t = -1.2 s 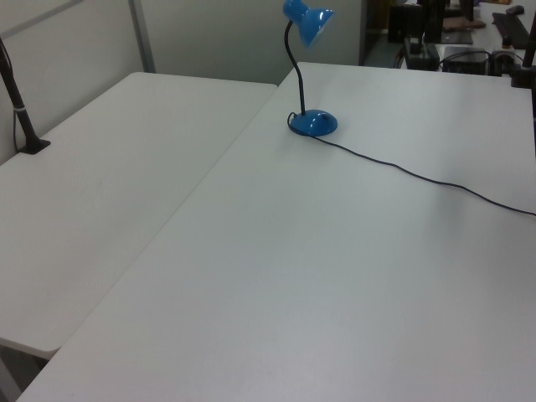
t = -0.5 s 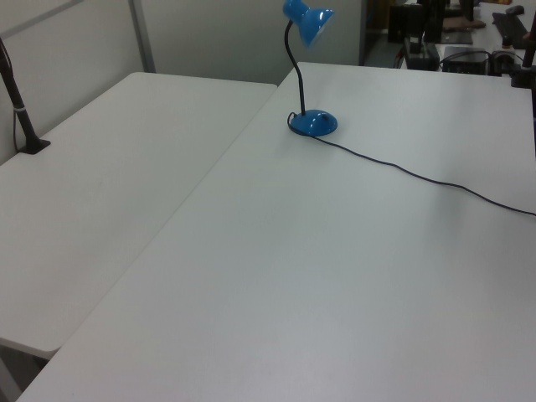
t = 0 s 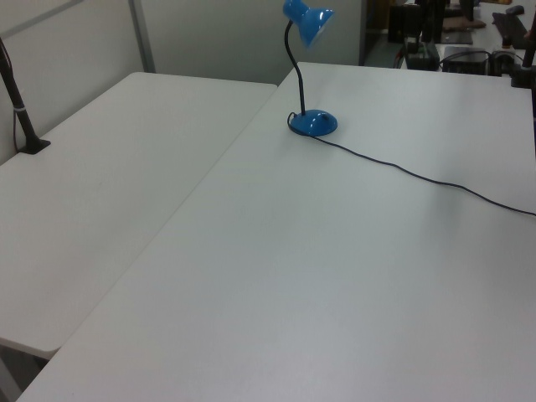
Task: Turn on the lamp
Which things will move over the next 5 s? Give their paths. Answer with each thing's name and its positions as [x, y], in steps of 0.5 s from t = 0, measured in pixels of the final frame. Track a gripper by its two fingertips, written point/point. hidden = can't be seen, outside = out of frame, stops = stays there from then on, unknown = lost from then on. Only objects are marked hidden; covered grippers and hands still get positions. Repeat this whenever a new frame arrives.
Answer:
gripper: [427, 41]/[413, 52] [403, 49]/[394, 59] [364, 69]/[364, 69] [346, 92]/[346, 92] [335, 98]/[334, 98] [325, 107]/[325, 107] [322, 113]/[322, 113] [323, 113]/[323, 113] [320, 113]/[320, 113] [320, 99]/[320, 99] [354, 83]/[354, 83]

